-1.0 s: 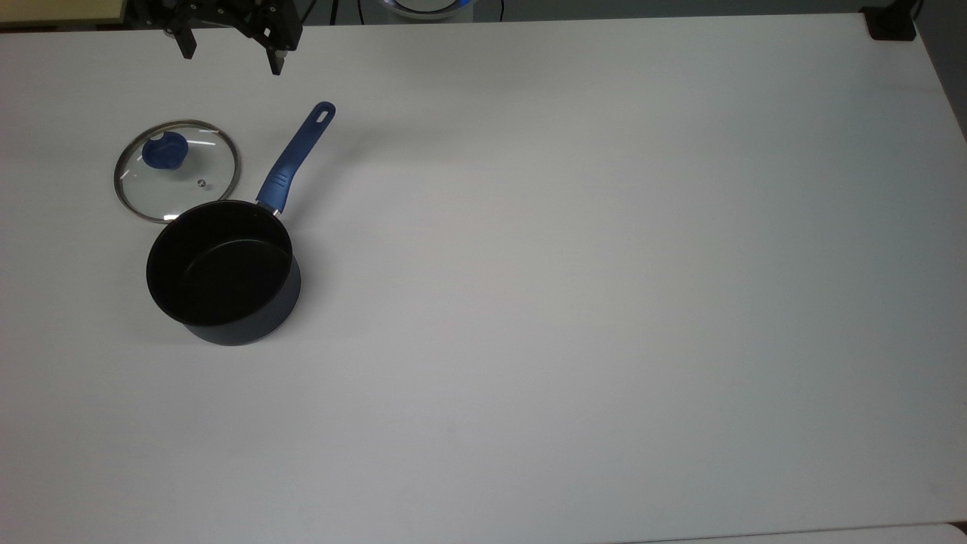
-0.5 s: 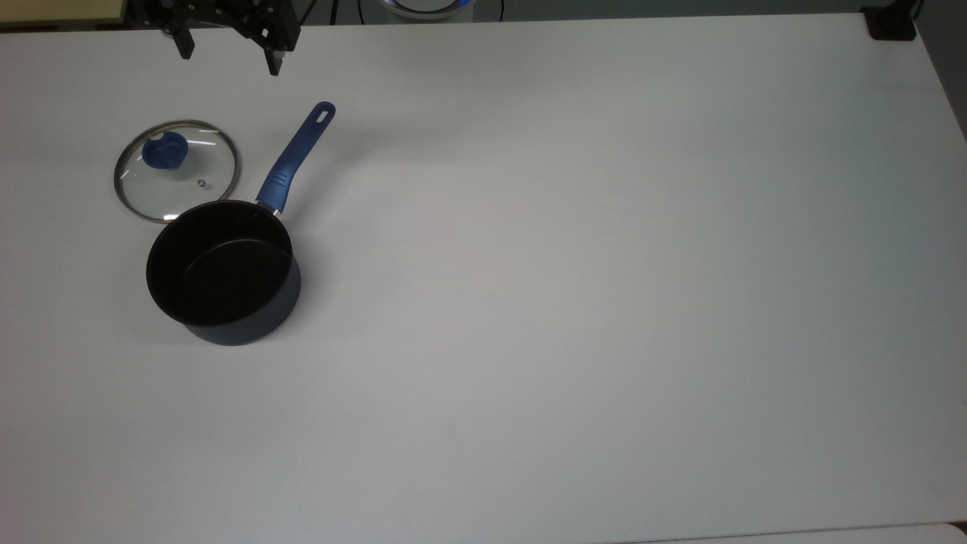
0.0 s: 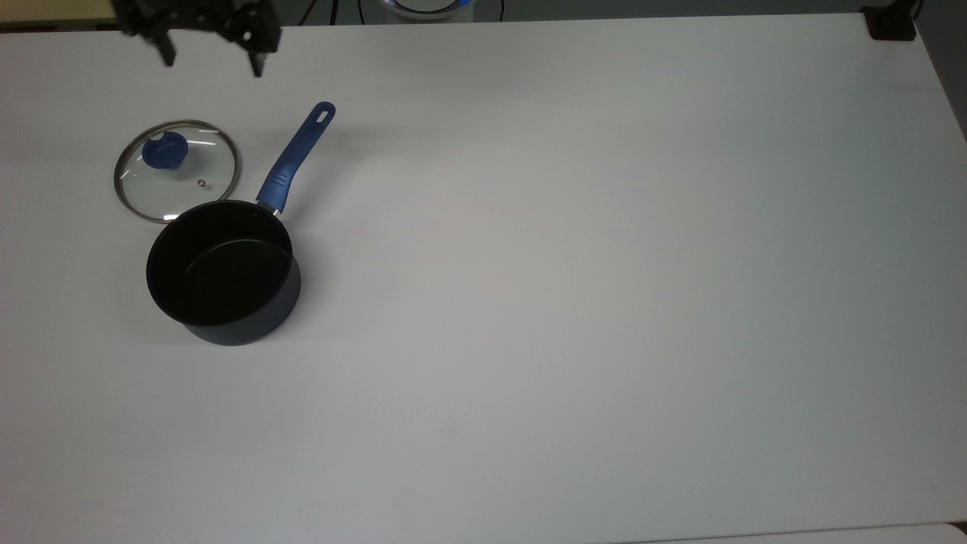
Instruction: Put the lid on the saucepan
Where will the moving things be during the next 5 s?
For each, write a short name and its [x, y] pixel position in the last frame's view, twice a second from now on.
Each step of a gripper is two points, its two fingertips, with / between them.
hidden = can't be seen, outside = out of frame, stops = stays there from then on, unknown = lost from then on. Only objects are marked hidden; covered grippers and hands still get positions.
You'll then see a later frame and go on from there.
glass lid with blue knob: [177, 171] [177, 171] [177, 171] [177, 171] [175, 171] [172, 171] [127, 159] [157, 212] [220, 258] stops
black robot gripper: [169, 63]/[257, 74] [118, 161]/[200, 160] [134, 162]/[208, 148] [139, 166]/[205, 149] [140, 160]/[190, 145] [138, 160]/[187, 145] [86, 140]/[146, 128] [117, 188]/[179, 180] [182, 234]/[242, 224] stops

